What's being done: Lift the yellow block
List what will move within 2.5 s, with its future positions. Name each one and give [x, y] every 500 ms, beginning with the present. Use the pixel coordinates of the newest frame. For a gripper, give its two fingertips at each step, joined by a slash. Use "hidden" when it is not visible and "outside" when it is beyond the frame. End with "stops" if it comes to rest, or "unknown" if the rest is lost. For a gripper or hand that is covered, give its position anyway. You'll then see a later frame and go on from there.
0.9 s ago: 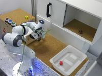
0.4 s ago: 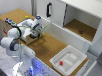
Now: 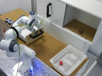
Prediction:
gripper: [38, 28]/[34, 25] [35, 23]/[30, 22] [34, 17]/[28, 17] [32, 14]/[26, 15] [29, 14]/[24, 16] [29, 14]/[25, 17]

